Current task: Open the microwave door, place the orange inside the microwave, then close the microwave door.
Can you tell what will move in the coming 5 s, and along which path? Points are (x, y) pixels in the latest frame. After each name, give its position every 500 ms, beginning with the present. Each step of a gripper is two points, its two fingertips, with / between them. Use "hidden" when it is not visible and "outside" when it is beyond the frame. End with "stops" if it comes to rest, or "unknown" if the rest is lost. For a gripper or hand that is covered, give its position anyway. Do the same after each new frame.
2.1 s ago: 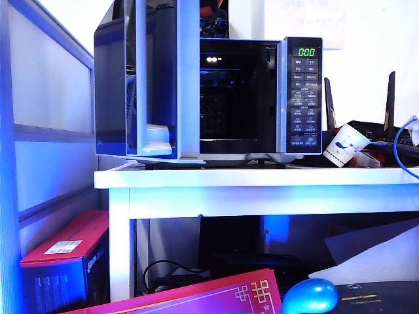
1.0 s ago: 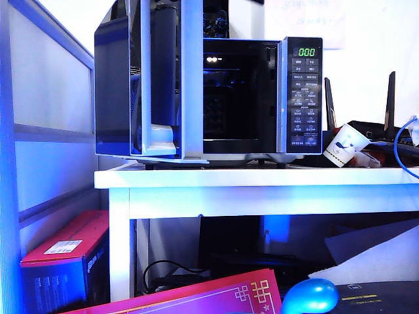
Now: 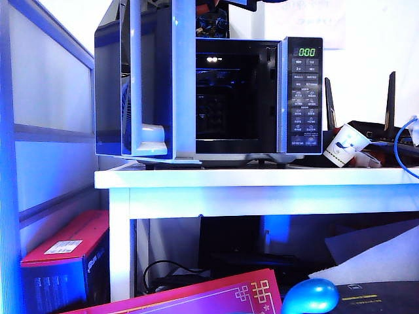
orange: (200, 0) (202, 0) (206, 1) (215, 6) (232, 57) (216, 98) (205, 104) (193, 109) (190, 118) (193, 115) (196, 116)
black microwave door: (146, 81) (147, 81) (148, 81) (149, 81) (149, 81) (106, 80) (84, 80) (62, 80) (50, 80) stops
robot's left gripper: outside outside (199, 5)/outside (199, 7)/outside (194, 10)/outside (174, 38)/(198, 12) (164, 47)/(191, 27) (160, 49)/(188, 31) stops
robot's right gripper: outside outside outside outside/(221, 2) (219, 44)/(240, 51) (204, 95)/(226, 96) (192, 97)/(215, 97) (185, 102)/(207, 102) (177, 116)/(200, 116) (180, 107)/(202, 107) (184, 115)/(207, 115)

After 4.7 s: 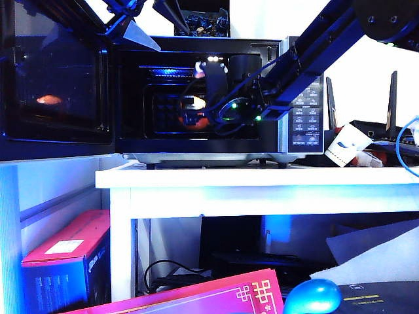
orange: (194, 114) (196, 117) (196, 119) (195, 121) (193, 123) (194, 122) (198, 121) (200, 121) (200, 114) (197, 123) (202, 116)
robot's right gripper: (182, 111)/(204, 111) (185, 115)/(208, 115) (183, 112)/(206, 111) (182, 122)/(204, 120) (177, 124)/(205, 122) (179, 126)/(206, 125) (180, 129)/(207, 128) (180, 128)/(208, 127) (179, 117)/(205, 116) (177, 125)/(205, 123) (183, 122)/(211, 118)

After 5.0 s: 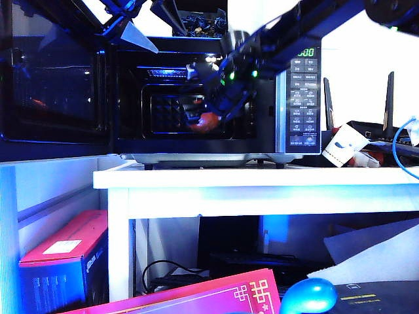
orange: (202, 116) (205, 116) (198, 122) (193, 124) (181, 125) (184, 126) stops
black microwave door: (50, 80) (50, 80) (50, 80) (50, 80) (50, 80) (50, 80) (50, 80) (52, 80) (57, 81) (57, 81) (97, 81)
robot's left gripper: (159, 51)/(187, 33) (159, 51)/(187, 33) (160, 50)/(187, 33) (160, 51)/(187, 33) (159, 50)/(187, 33) (159, 50)/(187, 33) (159, 50)/(187, 33) outside outside outside outside
robot's right gripper: (182, 123)/(210, 119) (188, 124)/(216, 118) (178, 121)/(206, 118) (182, 135)/(211, 134) (189, 139)/(218, 135) (193, 134)/(222, 129) (200, 126)/(230, 122) (209, 95)/(240, 94) (226, 18)/(259, 19) outside outside

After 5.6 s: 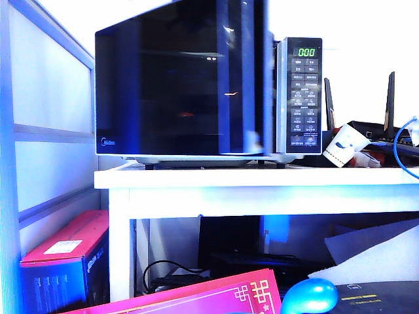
black microwave door: (184, 82) (194, 89) (194, 90) (194, 90) (194, 91) (193, 92) stops
robot's left gripper: outside outside (235, 28)/(236, 28) (244, 38)/(245, 38) (247, 51)/(248, 51) (243, 53)/(244, 53) (233, 59)/(234, 59) outside outside outside outside

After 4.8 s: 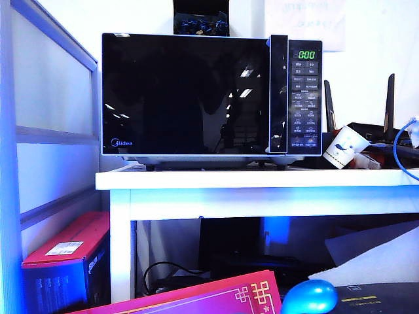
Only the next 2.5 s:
robot's left gripper: outside outside (68, 156)/(68, 156) (77, 136)/(77, 136) (46, 109)/(47, 109) outside

